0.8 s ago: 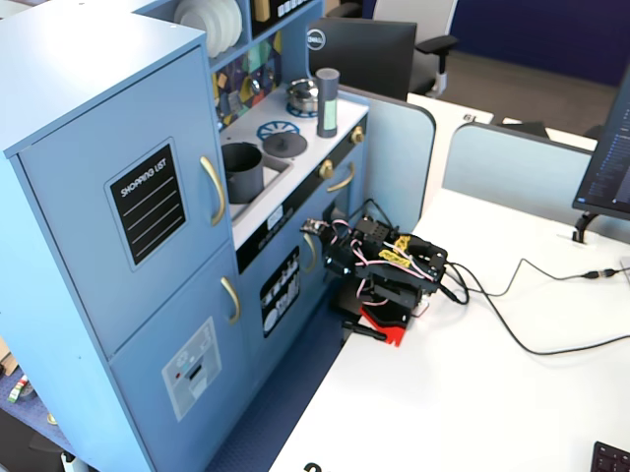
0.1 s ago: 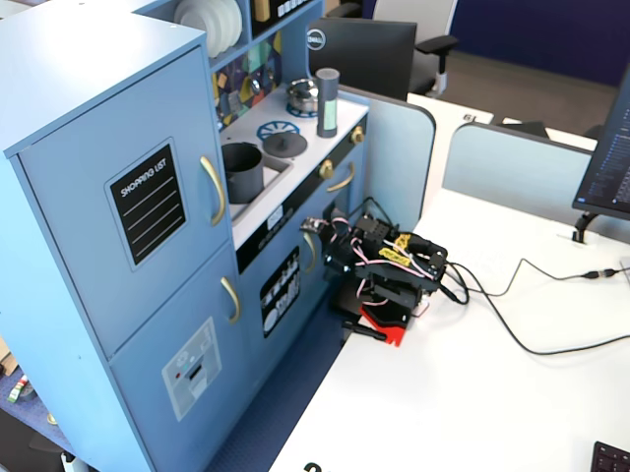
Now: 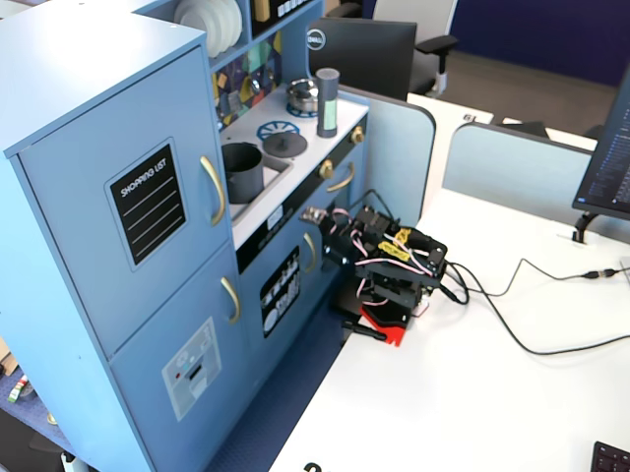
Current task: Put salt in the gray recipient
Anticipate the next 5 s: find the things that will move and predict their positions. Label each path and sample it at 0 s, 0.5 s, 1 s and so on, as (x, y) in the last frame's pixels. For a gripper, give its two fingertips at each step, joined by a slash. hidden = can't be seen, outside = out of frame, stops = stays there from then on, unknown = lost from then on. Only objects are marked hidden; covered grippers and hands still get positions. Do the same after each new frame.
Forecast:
gray cylindrical salt shaker: (327, 103) (327, 103) (327, 103) (327, 103) (327, 103) (327, 103) (320, 99) (286, 97) (249, 116) (239, 124) (236, 128)
black robot gripper: (321, 268)/(325, 270) (339, 186)/(344, 187) (342, 124)/(351, 130) (323, 112)/(348, 115) (314, 108)/(342, 108) (307, 101)/(334, 99) (302, 94)/(326, 93) (276, 84)/(294, 100) (237, 97)/(243, 129) (228, 106)/(228, 137) (228, 111)/(223, 139)

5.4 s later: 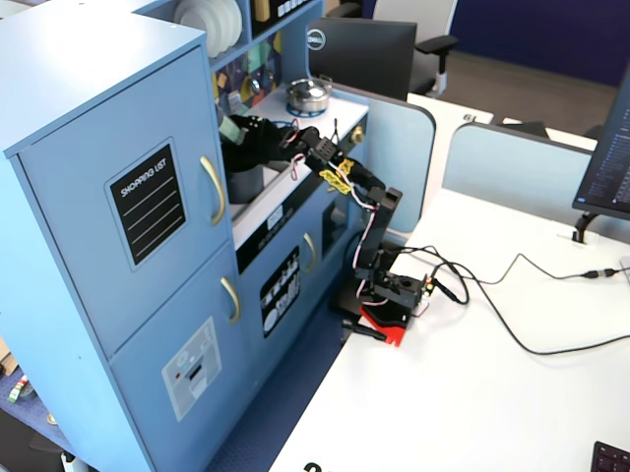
gray cylindrical salt shaker: (233, 131) (227, 124) (227, 118) (246, 105) (321, 76) (332, 88) (329, 95) (326, 103) stops
black robot gripper: (228, 116)/(219, 141) (223, 106)/(214, 134) (218, 98)/(216, 130) (232, 86)/(240, 117) (305, 69)/(328, 76) (317, 83)/(339, 81) (314, 90)/(337, 89) (311, 97)/(334, 97) (316, 110)/(341, 108) (324, 124)/(349, 120) (317, 220)/(327, 222)

